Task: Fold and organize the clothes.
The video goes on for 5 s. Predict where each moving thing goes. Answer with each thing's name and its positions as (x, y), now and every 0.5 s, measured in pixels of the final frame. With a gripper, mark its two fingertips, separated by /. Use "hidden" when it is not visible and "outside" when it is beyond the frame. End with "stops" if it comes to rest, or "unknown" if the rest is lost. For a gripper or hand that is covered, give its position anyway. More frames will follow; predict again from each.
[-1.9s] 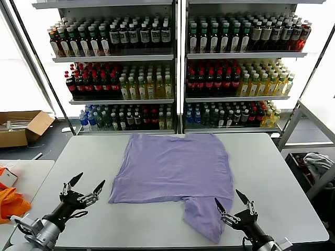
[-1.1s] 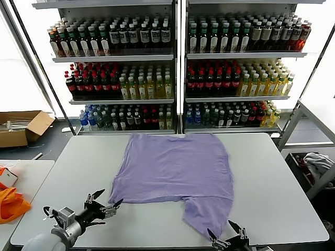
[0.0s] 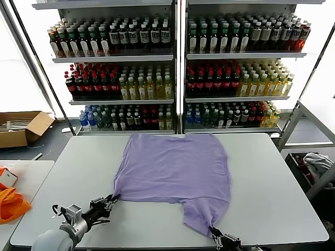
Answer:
purple T-shirt: (177, 174) (175, 176) (173, 181) (171, 178) (171, 168) (172, 166) (171, 166) (171, 166) (171, 166) (171, 167) (170, 173)
robot's left gripper: (116, 196)/(117, 196) (114, 199)/(115, 199) (109, 208)/(110, 209) (110, 203)/(111, 204) (115, 186)/(115, 187) (118, 171)/(119, 171) (109, 162)/(117, 165) (104, 171)/(120, 175) (108, 178)/(123, 181) (113, 184)/(119, 185) (113, 194)/(114, 194)
robot's right gripper: (210, 229)/(209, 229) (212, 230)/(210, 230) (212, 222)/(211, 223) (219, 186)/(218, 187) (224, 167)/(223, 168) (221, 163)/(220, 164) (230, 160)/(220, 162) (239, 176)/(220, 178) (234, 188)/(222, 188) (224, 192)/(222, 192) (223, 198)/(222, 198)

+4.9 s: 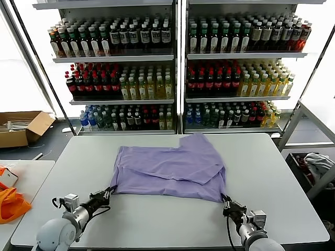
purple T-shirt: (171, 170) (164, 185) (159, 192) (159, 192) (159, 192) (159, 192) (159, 192) (159, 192) (158, 192) (158, 191) (158, 198)
robot's left gripper: (115, 191)/(116, 191) (98, 206)/(99, 206) (82, 209)/(88, 210) (75, 188)/(94, 191) (90, 172)/(107, 177) (97, 163)/(112, 167) (100, 163)/(115, 166) (105, 166)/(114, 168) (109, 165)/(110, 166) (105, 159)/(106, 160) (102, 166)/(103, 166)
robot's right gripper: (223, 197)/(221, 197) (225, 208)/(223, 208) (232, 204)/(221, 206) (230, 171)/(211, 175) (211, 148)/(195, 152) (200, 141)/(185, 145) (195, 146)/(181, 149) (189, 149)/(180, 151) (185, 146)/(183, 146) (190, 144)/(189, 144) (201, 159)/(200, 159)

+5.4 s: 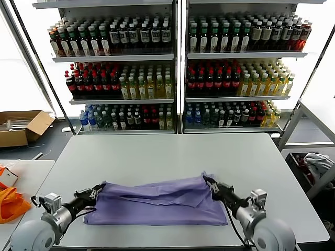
purple T-shirt: (158, 204) (159, 205) (159, 205) (159, 205) (149, 204) (123, 203) (94, 198) (111, 202) (117, 203) stops
robot's left gripper: (104, 184)/(105, 184) (94, 189)/(101, 191) (84, 192)/(104, 194) (87, 204)/(105, 202) (96, 205)/(102, 205) (59, 194)/(61, 194) (43, 169)/(45, 169) (106, 177)/(107, 177) (129, 188)/(133, 189) (123, 182)/(139, 185) (81, 178)/(101, 178)
robot's right gripper: (204, 182)/(203, 182) (219, 185)/(211, 187) (245, 180)/(225, 183) (255, 185)/(233, 188) (257, 183)/(234, 186) (257, 182)/(235, 184) (258, 183)/(236, 185) (259, 186)/(236, 188) (257, 187)/(235, 189) (254, 187)/(232, 190) (253, 188)/(231, 191)

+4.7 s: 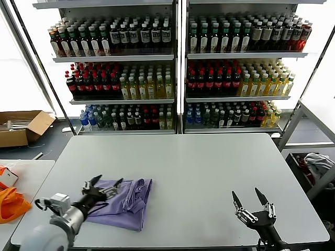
purple T-shirt: (116, 203) (116, 203) (116, 203) (109, 202) (73, 196) (43, 184) (93, 192) (129, 191) (129, 191) (129, 191) (143, 191)
robot's left gripper: (102, 176)/(121, 179) (77, 183)/(97, 182) (84, 193)/(99, 191) (89, 193)/(92, 192) (36, 178)/(37, 178) (37, 163)/(39, 162) (121, 180)/(122, 179) (157, 176)/(163, 173) (135, 168)/(151, 160) (113, 165)/(130, 158) (106, 166)/(124, 158)
robot's right gripper: (253, 189)/(232, 191) (254, 189)/(232, 192) (252, 188)/(230, 191) (254, 187)/(232, 190) (255, 185)/(233, 188) (255, 188)/(233, 190) (250, 194)/(228, 196) (239, 198)/(218, 200) (202, 189)/(184, 189) (167, 190)/(152, 191) (160, 193)/(157, 193)

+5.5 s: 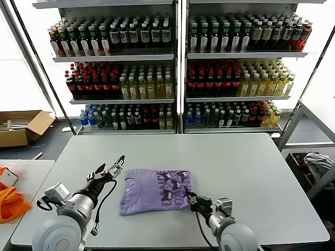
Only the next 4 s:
purple T-shirt: (157, 191) (162, 191) (167, 192) stops
robot's left gripper: (105, 164)/(123, 156) (110, 167)/(128, 160) (106, 170)/(124, 162) (107, 178)/(125, 171) (103, 177)/(122, 170) (93, 162)/(113, 158) (87, 157)/(109, 157) (82, 157)/(105, 160) (78, 159)/(102, 164)
robot's right gripper: (188, 192)/(186, 192) (219, 181)/(207, 183) (185, 174)/(166, 179) (172, 182)/(153, 187) (179, 168)/(159, 174) (225, 162)/(203, 165) (253, 168)/(230, 171) (272, 175)/(249, 177) (262, 179)/(239, 182)

